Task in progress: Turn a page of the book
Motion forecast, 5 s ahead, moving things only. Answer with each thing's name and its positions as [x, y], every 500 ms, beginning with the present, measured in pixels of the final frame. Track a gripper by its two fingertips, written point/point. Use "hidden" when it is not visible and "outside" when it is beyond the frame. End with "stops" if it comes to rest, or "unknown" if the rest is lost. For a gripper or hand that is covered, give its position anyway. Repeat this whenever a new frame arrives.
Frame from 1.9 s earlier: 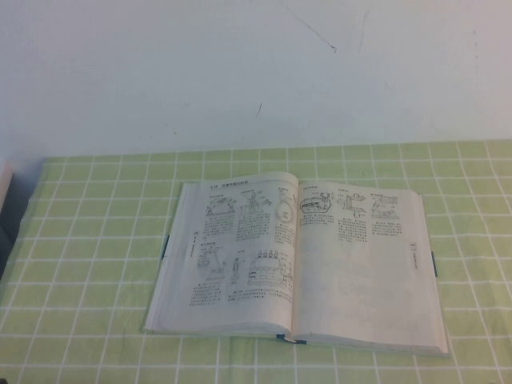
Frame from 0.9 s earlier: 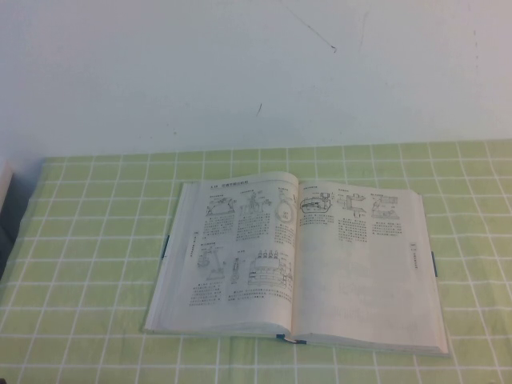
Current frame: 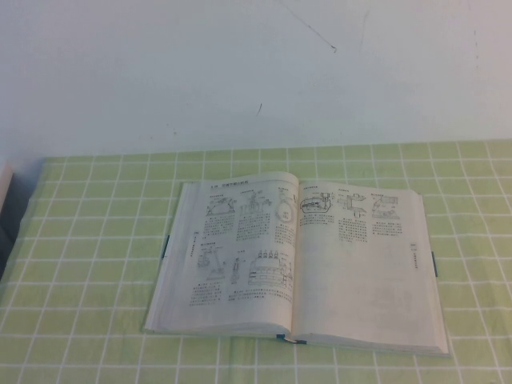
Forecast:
printed book page: [363, 264] [363, 264] [363, 264] [363, 264] [363, 264] [363, 264] [363, 264] [362, 263] [361, 262] [360, 262] [346, 249]
robot's left gripper: outside outside [105, 213]/[105, 213] [274, 226]/[274, 226] [279, 246]/[280, 246] [281, 247]/[281, 247] [264, 244]/[264, 244] [265, 259]/[265, 260] stops
robot's right gripper: outside outside outside [483, 270]/[487, 268] [416, 256]/[434, 254] [400, 272]/[420, 273] [398, 270]/[418, 271] [385, 261]/[403, 265] [377, 238]/[394, 241] [407, 271]/[427, 272] [377, 265]/[394, 269]

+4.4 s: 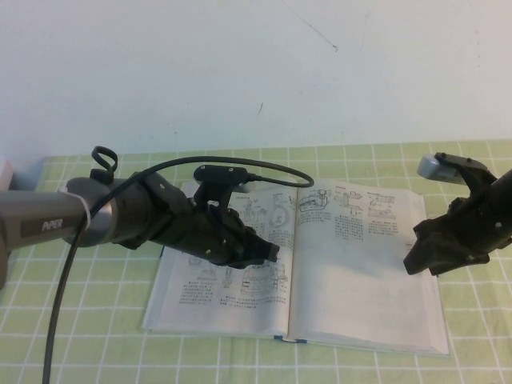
printed book page: [362, 263] [348, 251] [348, 251] [362, 263] [358, 261] [344, 247] [331, 234] [324, 229] [317, 225] [310, 222] [325, 218]
robot's left gripper: [265, 260]/[266, 260] [266, 259]/[267, 259] [267, 258]/[267, 258] [267, 258]/[267, 259] [267, 259]/[267, 259] [267, 258]/[267, 258] [267, 258]/[267, 258] [271, 255]/[271, 255] [294, 285]/[294, 285] [311, 341]/[311, 341] [336, 315]/[336, 315]
robot's right gripper: [407, 268]/[427, 269] [383, 270]/[400, 273] [363, 249]/[377, 253] [384, 254]/[401, 257] [401, 281]/[420, 282] [370, 262]/[386, 266] [354, 246]/[367, 249] [337, 231]/[346, 234] [326, 208]/[333, 213] [329, 219]/[336, 223] [328, 217]/[335, 222]

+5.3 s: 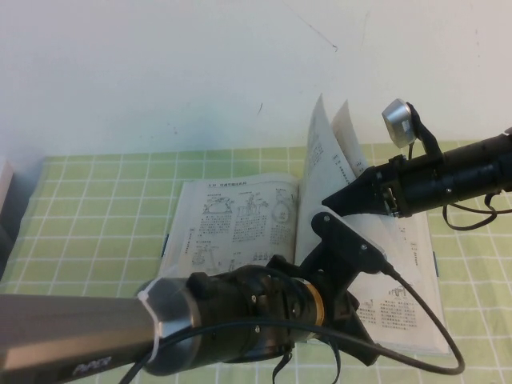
printed book page: [334, 216] [341, 224] [332, 215] [285, 221] [234, 253] stops
robot's left gripper: [351, 305]/[351, 305] [419, 371]/[419, 371] [367, 280]/[367, 280] [277, 257]/[277, 257] [263, 287]/[263, 287] [266, 278]/[266, 278] [269, 266]/[269, 266] [174, 221]/[174, 221] [62, 287]/[62, 288] [52, 292]/[52, 292] [36, 294]/[36, 294]
robot's right gripper: [325, 208]/[332, 215] [325, 208]/[332, 215] [325, 205]/[332, 212] [331, 172]/[337, 178] [399, 259]/[401, 258] [403, 292]/[403, 292] outside outside outside outside outside

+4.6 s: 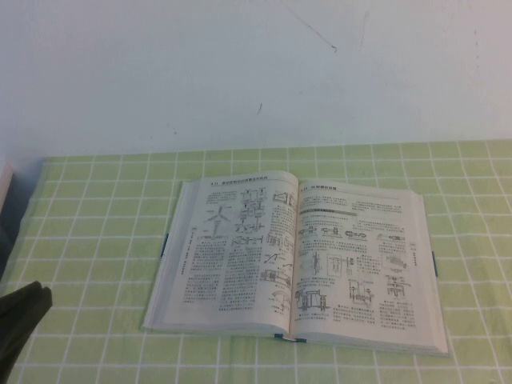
robot's left gripper: [52, 292]/[52, 292] [18, 303]/[18, 303] outside outside outside outside stops

